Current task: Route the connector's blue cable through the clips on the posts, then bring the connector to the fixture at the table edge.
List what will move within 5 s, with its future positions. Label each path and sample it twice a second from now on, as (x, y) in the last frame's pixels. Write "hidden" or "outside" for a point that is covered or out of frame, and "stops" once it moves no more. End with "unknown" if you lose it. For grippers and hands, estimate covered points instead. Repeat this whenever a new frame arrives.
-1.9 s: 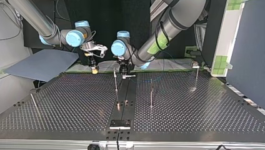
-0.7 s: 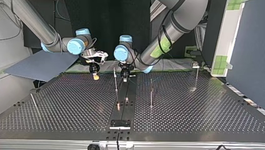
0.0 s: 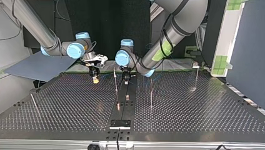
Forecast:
robot's left gripper: (126, 84) (125, 83) (126, 83) (125, 83) (128, 82) (126, 86) (127, 85) (129, 81) (126, 81) (125, 72) (131, 63)

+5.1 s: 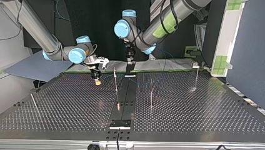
robot's left gripper: (131, 61) (126, 59) (124, 60) (124, 67) (125, 66) (125, 65) (120, 64) (121, 63) (120, 63) (121, 62) (119, 55)

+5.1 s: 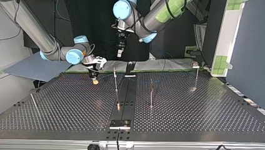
thin blue cable: (149, 82) (149, 82) (148, 82) (145, 82) (142, 82) (138, 81) (129, 77) (120, 73) (122, 76) (128, 80) (126, 78)
small cable connector: (96, 82) (96, 82) (92, 82) (84, 83) (74, 86) (63, 92) (40, 94) (19, 93) (24, 88) (36, 83) (32, 84)
robot's left gripper: (120, 54) (126, 47) (129, 40) (134, 34) (141, 26) (147, 22) (147, 22) (146, 23) (145, 23) stops
robot's right gripper: (97, 80) (96, 80) (94, 80) (85, 80) (75, 83) (63, 90) (41, 92) (20, 91) (27, 84) (37, 81) (34, 82)

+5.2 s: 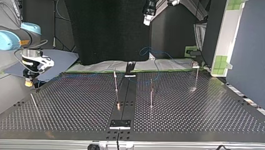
small cable connector: (31, 84) (33, 86) (36, 86) (32, 87) (33, 87) (34, 88) (34, 89) stops
robot's right gripper: (32, 82) (32, 85) (37, 84) (33, 85) (34, 85) (35, 86) (36, 88) stops

